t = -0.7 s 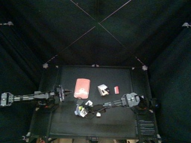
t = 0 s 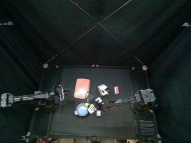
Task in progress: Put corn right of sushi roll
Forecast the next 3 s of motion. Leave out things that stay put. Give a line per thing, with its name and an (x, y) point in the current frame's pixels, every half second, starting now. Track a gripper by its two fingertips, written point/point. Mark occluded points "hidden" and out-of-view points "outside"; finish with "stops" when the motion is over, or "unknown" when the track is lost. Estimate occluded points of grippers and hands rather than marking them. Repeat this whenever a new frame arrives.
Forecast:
toy corn with green husk: (88, 106) (98, 107) (107, 109) (112, 110) stops
robot's right gripper: (87, 107)/(90, 104) (98, 107)/(101, 105) (106, 110)/(110, 108) (112, 109)/(116, 108) (110, 107)/(115, 107) (111, 108)/(116, 107) (110, 108)/(116, 108)

